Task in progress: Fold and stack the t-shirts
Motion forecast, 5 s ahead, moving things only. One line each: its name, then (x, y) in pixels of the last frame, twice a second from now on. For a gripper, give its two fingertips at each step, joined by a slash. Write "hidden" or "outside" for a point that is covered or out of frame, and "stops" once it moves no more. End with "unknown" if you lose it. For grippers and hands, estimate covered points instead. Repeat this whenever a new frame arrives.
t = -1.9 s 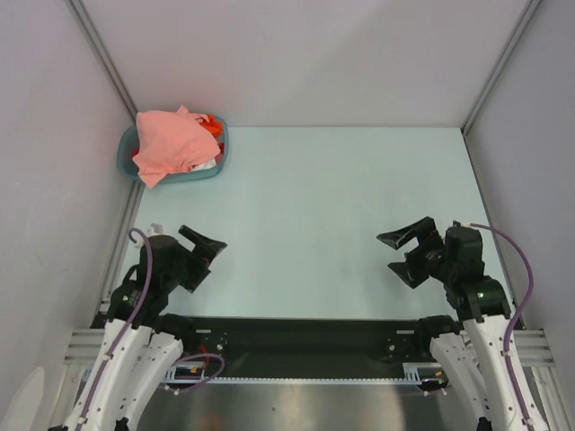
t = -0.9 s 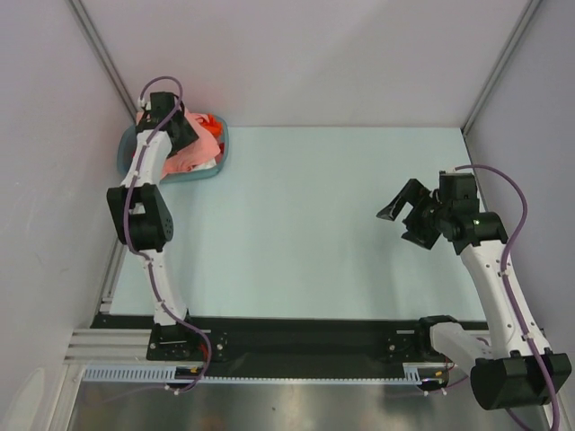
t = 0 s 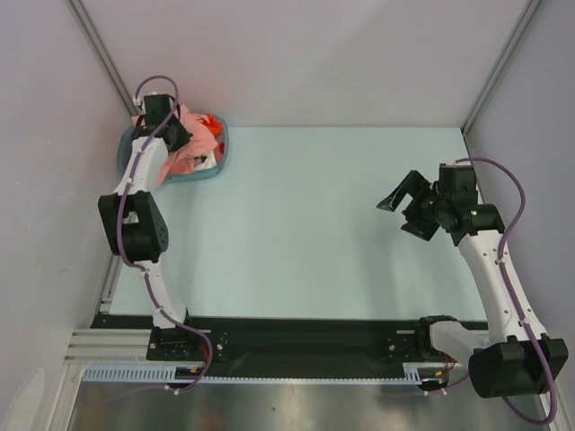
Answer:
salmon pink t-shirt: (176, 143) (195, 120) (260, 197) (278, 232) (281, 237) (280, 237) (274, 186) (287, 144) (285, 167) (278, 200) (283, 222)
robot's left gripper: (187, 141)/(187, 141) (199, 90)/(199, 90) (227, 212)/(250, 206) (228, 254)/(252, 249) (223, 264)/(244, 251) (228, 251)/(235, 245) (214, 206)/(214, 206) (187, 160)/(187, 160) (174, 158)/(174, 158) (206, 178)/(206, 178) (189, 180)/(219, 170)
robot's right gripper: (380, 205)/(402, 226) (375, 208)/(398, 227) (345, 225)/(366, 238) (309, 205)/(329, 214) (298, 183)/(313, 189) (298, 182)/(299, 183) (335, 144)/(335, 144) (426, 72)/(426, 72) (444, 110)/(444, 110) (428, 144)/(428, 144) (372, 120)/(391, 125)

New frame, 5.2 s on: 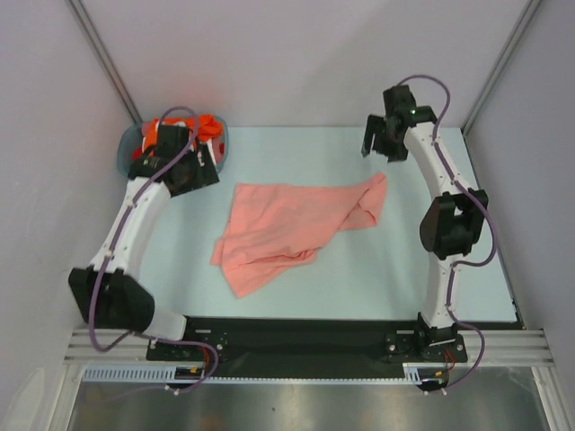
salmon pink t-shirt: (288, 225) (288, 225) (288, 225) (289, 225) (291, 222) (290, 203) (321, 187) (362, 174) (347, 187) (303, 210) (292, 216)
robot's left gripper: (189, 190)/(216, 181) (221, 280)/(242, 276) (233, 296)/(253, 291) (244, 293)/(248, 292) (247, 270)/(247, 270) (213, 190)/(213, 190) (152, 149)/(152, 149) (133, 164)/(133, 164) (196, 205)/(196, 205) (178, 207)/(178, 207) (191, 235)/(191, 235)
robot's right gripper: (366, 156)/(389, 160) (376, 186)/(392, 191) (362, 200)/(375, 203) (359, 203)/(369, 205) (364, 200)/(364, 200) (400, 161)/(400, 161) (438, 117)/(438, 117) (527, 58)/(527, 58) (437, 36)/(437, 36) (360, 134)/(373, 143) (341, 259)/(360, 262)

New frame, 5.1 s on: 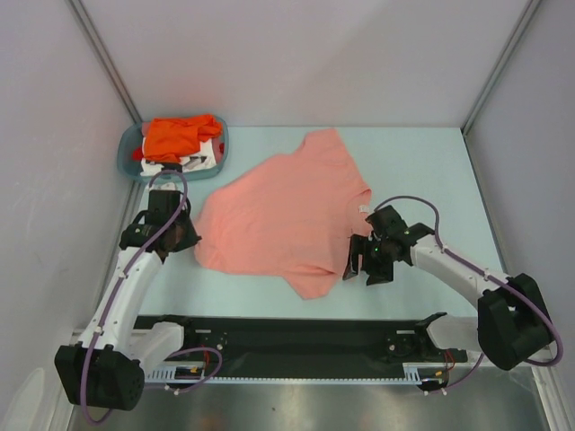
salmon pink t-shirt: (292, 216) (292, 216) (294, 214) (296, 211) (297, 208) (297, 208) (297, 208) (297, 208) (300, 209) (304, 210) (305, 209)
robot's left gripper: (194, 239)/(194, 239) (195, 241)/(195, 241) (195, 239)/(195, 239) (194, 235)/(194, 235) (197, 225)/(197, 225) (200, 228)/(200, 228) (202, 228)/(202, 228) (202, 228)/(202, 228) (213, 233)/(213, 233) (225, 254)/(232, 252) (228, 253)/(228, 253)
robot's right gripper: (344, 277)/(366, 282) (343, 264)/(360, 271) (357, 263)/(357, 263) (368, 205)/(368, 205) (367, 195)/(381, 202) (376, 223)/(388, 227) (374, 233)/(384, 237) (373, 233)/(379, 235) (389, 235)/(389, 235) (393, 244)/(393, 244) (392, 244)/(392, 244)

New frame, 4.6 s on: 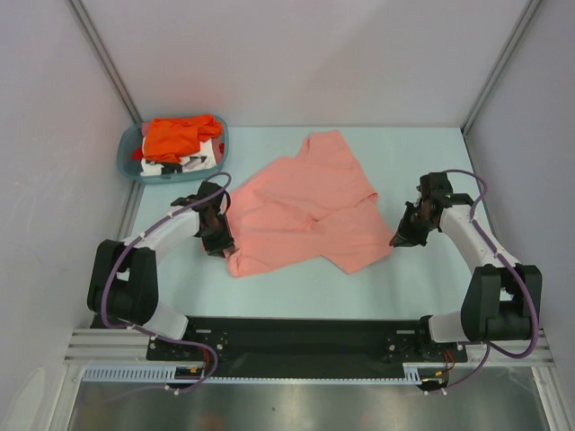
salmon pink t-shirt: (305, 210) (305, 209) (328, 176) (328, 143) (336, 149) (344, 156) (351, 147) (355, 128) (354, 205) (344, 208) (335, 211)
robot's left gripper: (225, 255)/(232, 253) (226, 246)/(226, 246) (202, 178)/(202, 178) (205, 119)/(205, 119) (162, 94)/(162, 94) (143, 96)/(143, 96) (181, 70)/(181, 70) (139, 105)/(139, 105) (138, 110)/(138, 110) (225, 165)/(225, 165) (241, 146)/(241, 146)
robot's right gripper: (393, 244)/(393, 244) (394, 235)/(394, 235) (451, 135)/(451, 135) (495, 60)/(495, 60) outside outside (568, 13)/(568, 13) outside outside (429, 124)/(429, 124) (412, 121)/(412, 121)

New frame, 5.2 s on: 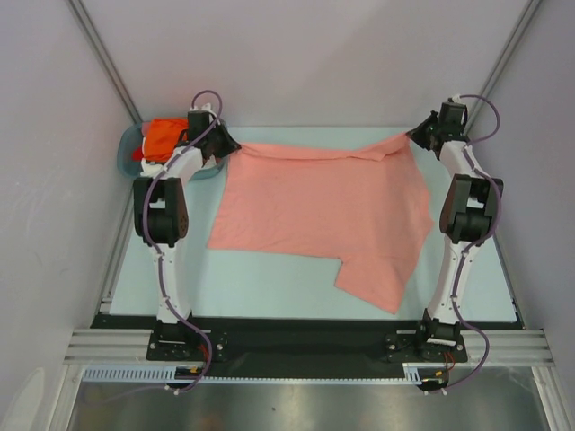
salmon pink t-shirt: (331, 212) (331, 214) (331, 216) (330, 219) (330, 220) (330, 221) (330, 221) (330, 221) (330, 221) (330, 222) (330, 231)
robot's left gripper: (239, 148)/(239, 148) (242, 152)/(242, 151) (238, 156)/(238, 156) (236, 161)/(236, 161) (232, 168)/(233, 168) (228, 171)/(239, 168) (223, 180)/(237, 176) (236, 208)/(247, 206) (223, 227)/(230, 226) (221, 239)/(223, 238) (222, 254)/(224, 252)
robot's right gripper: (409, 135)/(409, 135) (420, 141)/(420, 141) (415, 166)/(415, 166) (416, 170)/(416, 170) (411, 180)/(411, 180) (411, 188)/(411, 188) (419, 190)/(429, 200) (394, 208)/(409, 217) (333, 239)/(345, 240) (328, 250)/(340, 249) (328, 274)/(340, 272)

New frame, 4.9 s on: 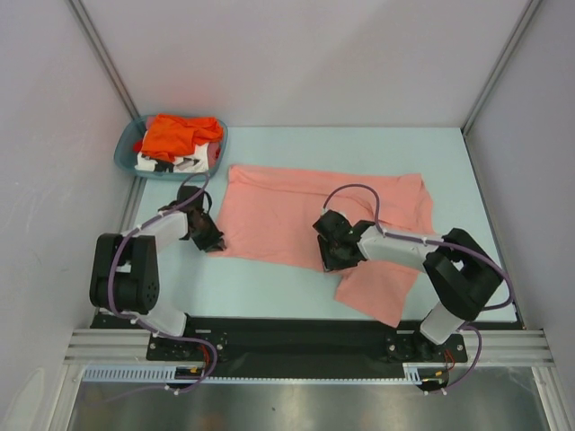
salmon pink t-shirt: (331, 230) (328, 242) (325, 251) (325, 251) (326, 250) (333, 246) stops
robot's left gripper: (222, 252)/(224, 250) (215, 291)/(218, 289) (210, 237)/(221, 231) (230, 222)/(236, 219) (236, 231)/(240, 229) (218, 218)/(222, 216) (220, 214)/(225, 212) (222, 210)/(228, 208) (225, 211)/(231, 208) (226, 208)/(233, 205) (230, 208)/(234, 206)
robot's right gripper: (328, 270)/(341, 268) (336, 293)/(351, 291) (377, 211)/(395, 219) (418, 205)/(427, 216) (424, 203)/(427, 207) (422, 190)/(430, 199) (406, 189)/(417, 198) (402, 202)/(413, 211) (401, 205)/(413, 214) stops

